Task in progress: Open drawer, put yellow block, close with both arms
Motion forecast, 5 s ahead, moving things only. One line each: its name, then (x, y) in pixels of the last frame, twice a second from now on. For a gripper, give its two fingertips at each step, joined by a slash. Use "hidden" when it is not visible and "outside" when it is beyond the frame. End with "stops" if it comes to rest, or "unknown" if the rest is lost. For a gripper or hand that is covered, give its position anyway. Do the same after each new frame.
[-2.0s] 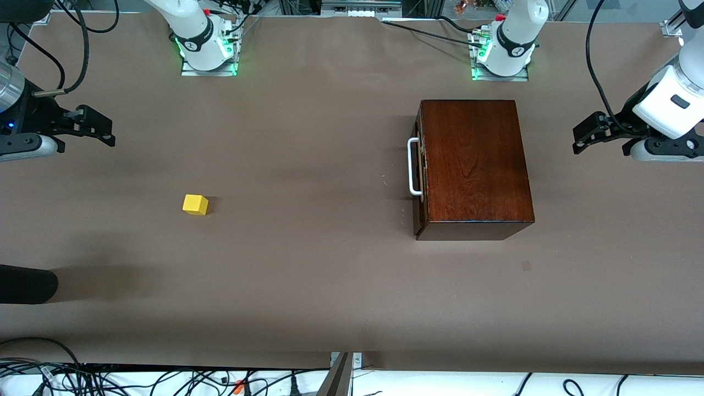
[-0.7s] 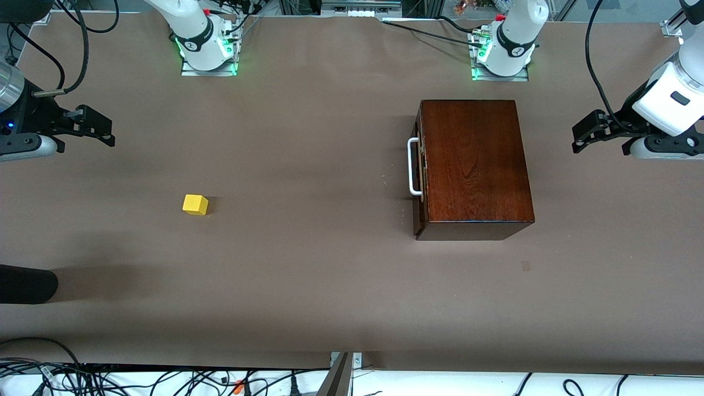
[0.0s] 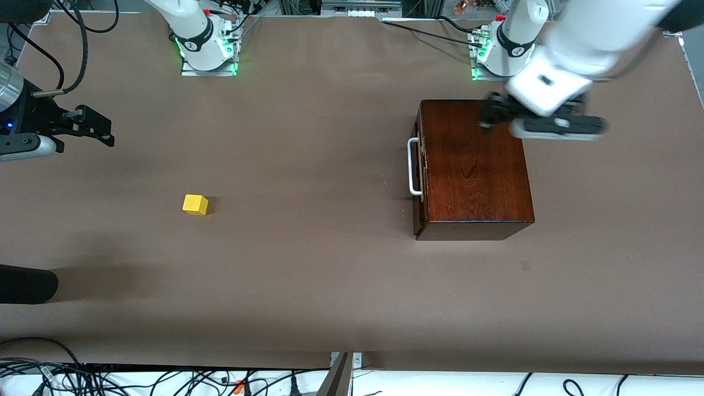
wooden drawer with white handle: (466, 167) (466, 167) (466, 167) (466, 167) (466, 167) (466, 167) (466, 167) (463, 167) (456, 167) (448, 167) (439, 167)
robot's left gripper: (485, 131)/(529, 133) (399, 113)/(440, 112) (363, 129)/(399, 128) (371, 153)/(405, 153) (384, 173)/(417, 172) (386, 182)/(417, 178) (383, 181)/(414, 177) (379, 177)/(409, 174) (372, 175)/(401, 171) (363, 175)/(392, 171) (354, 175)/(383, 171)
robot's right gripper: (64, 148)/(110, 143) (64, 148)/(110, 143) (65, 148)/(111, 142) (67, 148)/(113, 142) (69, 148)/(114, 142) (69, 148)/(115, 142) (67, 149)/(112, 143) (68, 162)/(113, 157) (83, 172)/(124, 166) (130, 186)/(165, 181) (152, 199)/(184, 195)

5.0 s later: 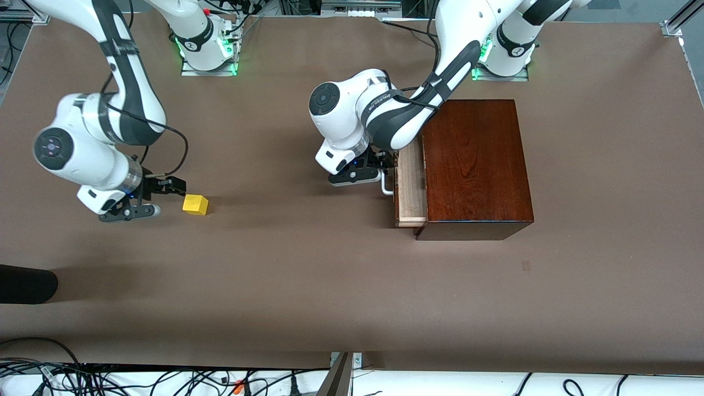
yellow block: (195, 205) (195, 205) (195, 205) (196, 205) (204, 200) (233, 180) (278, 158) (337, 143) (380, 141) (389, 143) (387, 149)
wooden drawer with white handle: (440, 167) (429, 167) (419, 167) stops
robot's left gripper: (354, 175)/(384, 171) (345, 175)/(374, 171) (333, 173)/(363, 170) (318, 158)/(350, 155) (364, 147)/(404, 144) (446, 164)/(487, 160) (534, 172)/(576, 172) (573, 144)/(617, 146) (571, 132)/(615, 135) stops
robot's right gripper: (151, 197)/(182, 193) (169, 209)/(198, 207) (179, 206)/(206, 203) (186, 205)/(202, 204) (190, 205)/(206, 202) (206, 183)/(224, 176) (265, 154)/(283, 141) (327, 148)/(340, 132) (382, 146)/(390, 131) (387, 151)/(392, 135) (387, 154)/(390, 139)

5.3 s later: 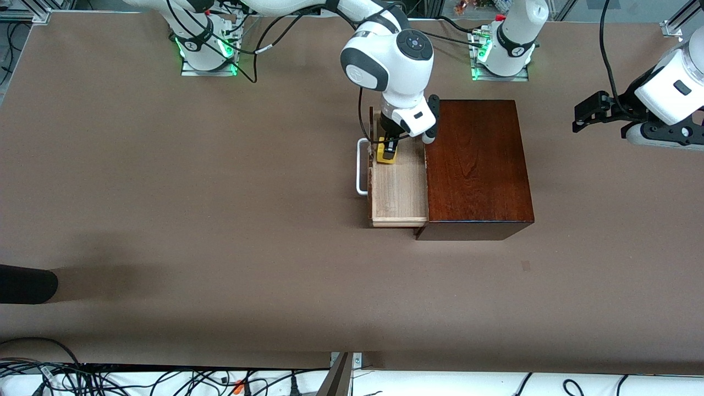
robot's left gripper: (575, 128)/(621, 133) (575, 128)/(620, 133) (576, 127)/(621, 133) (571, 126)/(616, 132) (518, 115)/(562, 129) (430, 106)/(465, 129) (370, 103)/(386, 136) (350, 124)/(345, 155) (360, 142)/(352, 172) (359, 146)/(352, 174) (366, 144)/(360, 173)
robot's right gripper: (387, 158)/(389, 142) (386, 163)/(388, 147) (382, 167)/(386, 140) (337, 160)/(350, 129) (193, 166)/(230, 136) (94, 147)/(142, 125) (55, 126)/(100, 115) (52, 129)/(96, 124) (49, 136)/(94, 131) (59, 140)/(104, 134) (59, 140)/(103, 134)

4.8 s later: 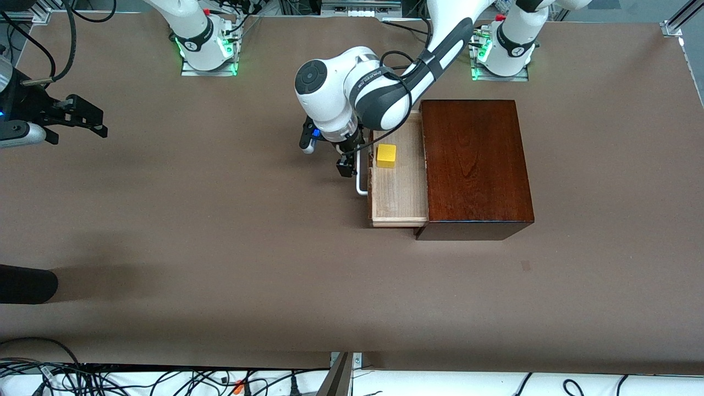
yellow block: (386, 156) (393, 156) (405, 156) (425, 156) hidden hidden hidden hidden hidden hidden hidden
wooden drawer with white handle: (415, 167) (421, 167) (434, 167) (456, 167) (466, 167) stops
robot's left gripper: (361, 145)/(355, 173) (370, 144)/(364, 173) (384, 148)/(380, 178) (408, 152)/(406, 183) (421, 153)/(420, 184) (422, 152)/(421, 183) (406, 150)/(411, 180) (377, 130)/(397, 155) (429, 121)/(468, 140) (504, 127)/(552, 139) (567, 135)/(614, 138)

